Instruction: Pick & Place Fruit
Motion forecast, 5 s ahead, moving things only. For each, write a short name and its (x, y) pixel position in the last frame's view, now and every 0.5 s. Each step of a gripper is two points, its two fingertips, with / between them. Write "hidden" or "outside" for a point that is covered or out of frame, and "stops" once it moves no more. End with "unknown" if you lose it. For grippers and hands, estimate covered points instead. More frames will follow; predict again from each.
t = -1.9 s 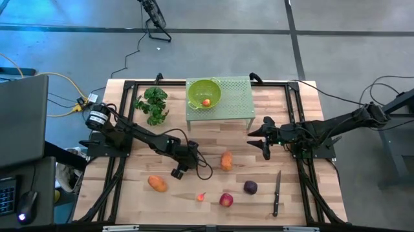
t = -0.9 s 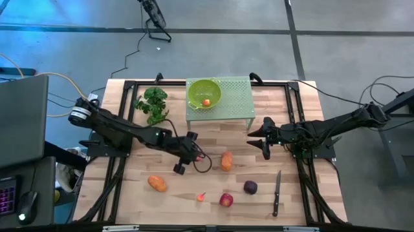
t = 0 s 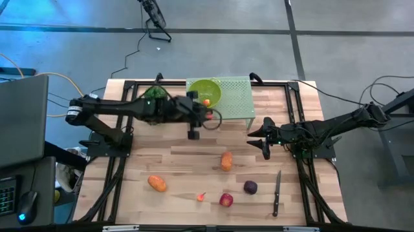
small red-yellow fruit: (208, 116) (205, 103) (202, 91) (204, 93) (204, 94) (203, 98) stops
robot's left gripper: (210, 112)/(211, 117) (204, 89)/(206, 94) (202, 88)/(203, 93) (204, 93)/(205, 97) (205, 92)/(206, 96) (204, 91)/(207, 98) (204, 84)/(207, 93) (200, 84)/(202, 94) (198, 105)/(199, 115) (190, 122)/(191, 133) (186, 130)/(187, 140)
robot's right gripper: (246, 142)/(247, 136) (246, 142)/(247, 136) (246, 142)/(247, 136) (246, 142)/(247, 136) (246, 142)/(247, 136) (246, 141)/(247, 136) (246, 141)/(247, 135) (246, 142)/(247, 135) (243, 149)/(243, 133) (241, 152)/(239, 134) (239, 149)/(237, 132)

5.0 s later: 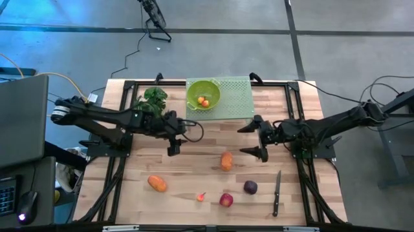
robot's right gripper: (239, 149)/(237, 132) (229, 152)/(230, 135) (229, 161)/(229, 143) (236, 172)/(230, 154) (234, 170)/(224, 155) (233, 164)/(222, 153) (232, 167)/(220, 156) (230, 165)/(220, 155) (228, 163)/(222, 156) (227, 162)/(222, 155) (224, 158)/(220, 150)

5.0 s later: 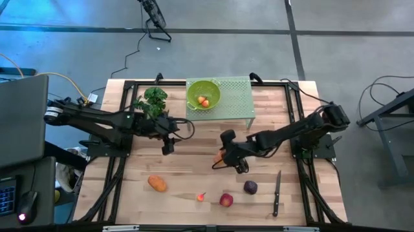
orange sweet potato: (221, 158) (216, 138) (212, 117) (209, 96) (212, 84) (210, 88) (209, 91) (209, 92) stops
robot's left gripper: (179, 130)/(181, 139) (175, 130)/(177, 139) (174, 136)/(174, 146) (174, 144)/(171, 154) (171, 157)/(166, 166) (172, 158)/(168, 168) (172, 162)/(168, 172) (172, 162)/(168, 171) (174, 156)/(173, 165) (173, 159)/(170, 169) (174, 159)/(171, 169)
robot's right gripper: (224, 158)/(220, 150) (218, 148)/(217, 138) (208, 128)/(209, 117) (207, 100)/(212, 90) (209, 90)/(214, 83) (207, 95)/(211, 88) (207, 96)/(211, 88) (207, 97)/(212, 89) (207, 98)/(213, 88) (215, 96)/(220, 85) (231, 103)/(236, 92)

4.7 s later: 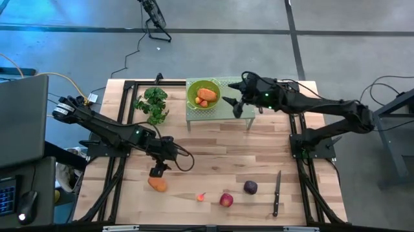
robot's left gripper: (173, 160)/(170, 169) (176, 159)/(173, 169) (175, 159)/(172, 170) (174, 156)/(169, 172) (173, 157)/(167, 173) (170, 166)/(163, 182) (165, 176)/(156, 192) (163, 175)/(155, 191) (161, 174)/(155, 190) (160, 177)/(157, 187) (164, 175)/(161, 185)
robot's right gripper: (222, 98)/(228, 87) (236, 106)/(241, 94) (251, 113)/(257, 101) (258, 118)/(264, 107) (257, 128)/(263, 118) (255, 134)/(261, 124) (253, 134)/(258, 124) stops

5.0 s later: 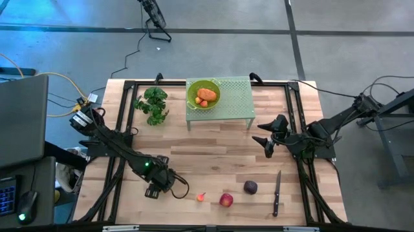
orange sweet potato: hidden hidden (180, 155) (184, 122) (189, 102) (196, 92) (200, 87) (198, 86) (201, 89) (200, 90) (197, 89)
robot's left gripper: (164, 175)/(161, 185) (178, 169)/(174, 180) (186, 150)/(184, 161) (186, 114)/(188, 126) (189, 86)/(194, 97) (195, 77)/(201, 87) (202, 84)/(207, 93) (198, 82)/(203, 91) (200, 84)/(206, 93) (198, 82)/(206, 94) (196, 78)/(204, 91)
robot's right gripper: (252, 137)/(257, 126) (252, 137)/(257, 126) (251, 141)/(256, 131) (249, 150)/(253, 139) (247, 156)/(251, 145) stops

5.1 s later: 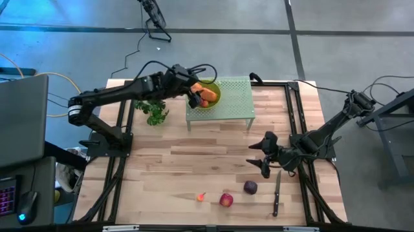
robot's left gripper: (195, 76)/(203, 90) (194, 96)/(198, 112) (195, 122)/(198, 138) (191, 138)/(193, 153) (187, 146)/(190, 162) stops
robot's right gripper: (246, 160)/(249, 148) (249, 171)/(248, 158) (251, 183)/(247, 170) (250, 187)/(245, 174) (252, 189)/(248, 176) (252, 191)/(249, 178) (251, 194)/(249, 181) (251, 194)/(250, 182) (251, 196)/(250, 184) (250, 196)/(250, 183) (253, 199)/(251, 182)

